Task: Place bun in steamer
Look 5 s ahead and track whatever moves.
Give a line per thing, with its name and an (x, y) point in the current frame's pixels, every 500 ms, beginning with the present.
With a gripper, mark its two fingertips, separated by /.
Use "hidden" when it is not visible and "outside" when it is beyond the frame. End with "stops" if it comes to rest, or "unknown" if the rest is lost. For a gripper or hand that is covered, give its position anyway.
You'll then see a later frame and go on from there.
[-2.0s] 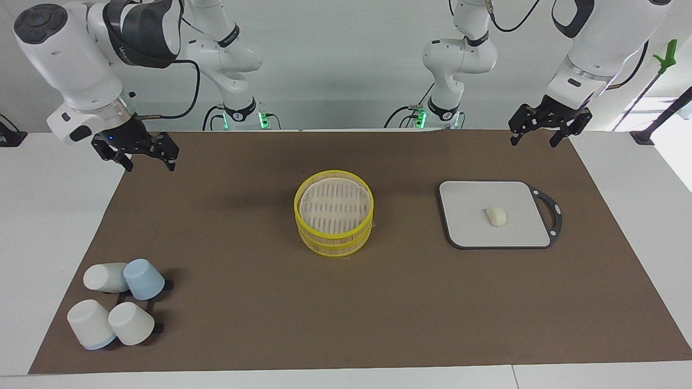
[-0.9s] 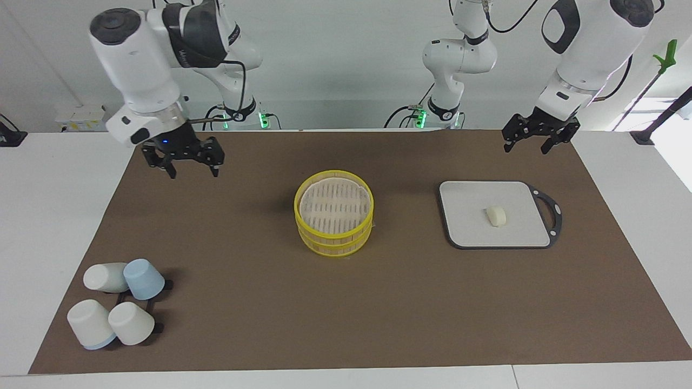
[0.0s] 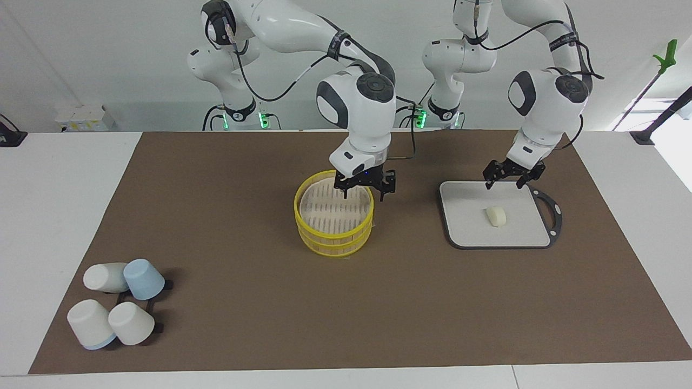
yellow-rimmed steamer lid: (334, 207) (334, 207) (334, 207) (333, 208) (308, 215) (232, 231) (195, 240) (191, 241) (190, 241) (197, 241) (225, 233)
small white bun: (496, 216) (496, 216) (496, 216) (496, 216) (495, 216) (490, 215) (439, 209) (362, 206) (344, 222) stops
left gripper: (345, 198)/(382, 201) (358, 200)/(393, 202) (355, 205)/(387, 209) (367, 208)/(377, 210) (348, 213)/(353, 215) (278, 224)/(284, 227) (242, 232)/(249, 236) (239, 232)/(245, 237) (234, 233)/(241, 238) (240, 232)/(247, 236) (267, 227)/(274, 231)
right gripper: (488, 188)/(519, 188) (485, 209)/(515, 206) (483, 213)/(512, 211) (483, 216)/(510, 214) (483, 219)/(505, 216) (480, 217)/(497, 212) (428, 212)/(446, 206) (353, 209)/(370, 202) (334, 222)/(351, 217) (328, 224)/(356, 218) (369, 199)/(401, 191)

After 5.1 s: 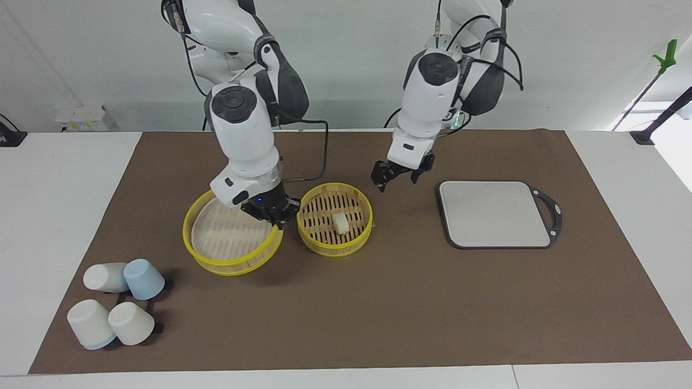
yellow-rimmed steamer lid: (232, 231) (319, 202) (335, 209) stops
left gripper: (275, 226)/(281, 229) (358, 199)/(363, 202) (373, 207)/(378, 210) (370, 209)/(375, 212) (371, 208)/(376, 210) (375, 205)/(380, 207) (371, 207)/(376, 209) (358, 210)/(379, 211) (266, 210)/(305, 209) (172, 203)/(215, 203) (148, 178)/(191, 178)
right gripper: (382, 191)/(414, 183) (469, 172)/(503, 167) (502, 168)/(535, 163) (510, 159)/(546, 154) (516, 139)/(554, 138) (510, 143)/(549, 142) stops

